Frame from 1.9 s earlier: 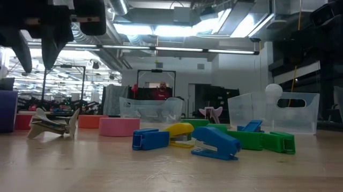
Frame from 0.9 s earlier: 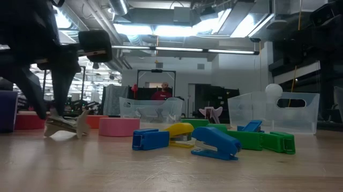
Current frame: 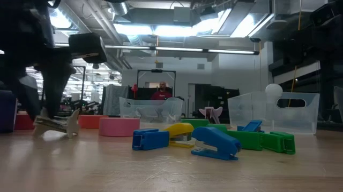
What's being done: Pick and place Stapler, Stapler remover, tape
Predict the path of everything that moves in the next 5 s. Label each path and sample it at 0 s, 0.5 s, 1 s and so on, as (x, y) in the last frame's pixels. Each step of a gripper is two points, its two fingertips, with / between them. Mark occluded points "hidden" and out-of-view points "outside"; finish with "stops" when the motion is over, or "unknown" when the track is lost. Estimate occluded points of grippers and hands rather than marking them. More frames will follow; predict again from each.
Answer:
beige staple remover: (56, 124) (60, 118) (63, 112) (120, 96) (162, 83) (173, 72) (175, 69) (161, 87) (157, 99) (154, 104) (152, 109)
robot's left gripper: (50, 118)/(37, 121) (35, 119)/(34, 119) (48, 102)/(48, 102) (108, 88)/(107, 88) (158, 77)/(158, 77) (177, 64)/(177, 64) (174, 63)/(174, 63) (159, 87)/(159, 87) (156, 95)/(157, 95) (161, 85)/(163, 85) (179, 63)/(179, 62)

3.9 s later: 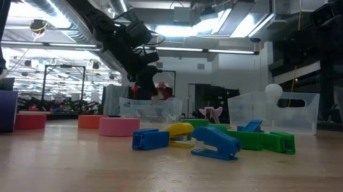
beige staple remover: (157, 98) (155, 103) (152, 108) (150, 113) stops
robot's left gripper: (156, 95)/(157, 95) (158, 90)/(160, 90) (176, 65)/(177, 64) (183, 56)/(183, 55) (176, 59)/(172, 60) (185, 64)/(179, 67) (194, 86)/(188, 92) (205, 99)/(200, 105) (197, 104)/(191, 110) (204, 106)/(198, 112) (206, 110)/(202, 115)

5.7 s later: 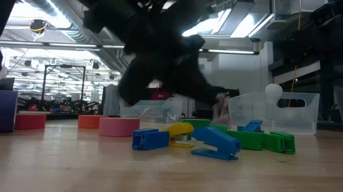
beige staple remover: (150, 113) (150, 113) (150, 113) (150, 113) (150, 113) (149, 113) (149, 113) (148, 113) (140, 113) (126, 113) (112, 113)
pink staple remover: (221, 111) (243, 68) (213, 53) (197, 65) (171, 87) (159, 101) (159, 106) (160, 110) (152, 112) (139, 112) (125, 112)
clear plastic bin: (151, 110) (151, 110) (151, 110) (151, 110) (151, 110) (151, 110) (150, 110) (149, 110) (141, 110) (127, 110) (113, 110)
robot's left gripper: (216, 99)/(216, 99) (233, 55)/(233, 55) (207, 46)/(207, 46) (192, 59)/(192, 59) (167, 84)/(167, 84) (159, 90)/(159, 91) (174, 78)/(176, 77) (193, 95)/(193, 94) (162, 116)/(162, 116) (157, 99)/(157, 99) (196, 60)/(196, 59)

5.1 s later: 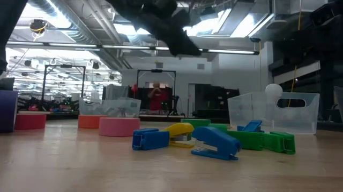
clear plastic bin: (273, 113) (273, 113) (273, 113) (273, 113) (273, 113) (273, 113) (273, 113) (226, 112) (179, 111) (169, 110) (169, 110)
green tape roll: (195, 126) (195, 126) (195, 126) (195, 126) (195, 126) (195, 126) (195, 126) (189, 126) (183, 126) stops
robot's left gripper: (201, 54)/(202, 53) (215, 43)/(217, 41) (216, 42)/(219, 39) (216, 42)/(219, 40) (210, 47)/(212, 44) (182, 33)/(183, 30) (162, 39)/(162, 37) (150, 45)/(150, 44) (137, 47)/(136, 46) (138, 36)/(138, 35) (155, 35)/(156, 33)
robot's right gripper: (293, 41)/(276, 50) (281, 30)/(270, 42) (279, 31)/(270, 40) (276, 37)/(268, 48) (259, 65)/(259, 73) (256, 91)/(257, 99) (250, 115)/(252, 120) (205, 113)/(206, 116) (156, 101)/(160, 105) (162, 52)/(163, 61) (214, 33)/(213, 45)

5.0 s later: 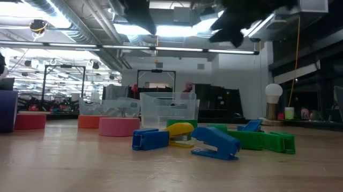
robot's left gripper: (155, 35)/(156, 33) (163, 29)/(164, 27) (165, 27)/(167, 24) (169, 21)/(171, 18) (175, 27)/(177, 24) (176, 27)/(178, 24) (180, 22)/(182, 18) (185, 30)/(187, 27) (192, 58)/(193, 56) (184, 89)/(182, 90) (196, 99)/(195, 101)
robot's right gripper: (214, 33)/(213, 45) (269, 26)/(258, 44) (291, 24)/(273, 44) (299, 27)/(277, 42) (281, 56)/(268, 62) (300, 38)/(281, 47) (291, 43)/(275, 49) stops

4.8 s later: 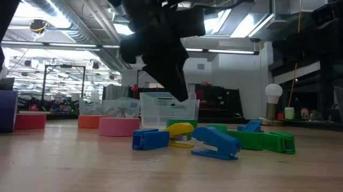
green tape roll: (182, 126) (182, 126) (182, 126) (183, 126) (181, 126) (171, 123) (180, 67) (183, 43) (178, 66) (173, 89) (172, 105)
robot's left gripper: (186, 98)/(183, 100) (194, 105)/(194, 108) (187, 117)/(184, 121) (186, 123)/(184, 127) (179, 128)/(179, 130) (168, 127)/(167, 127) (187, 51)/(186, 50) (185, 48)/(186, 47) (180, 88)/(181, 87) (179, 97)/(180, 97) (175, 112)/(177, 111)

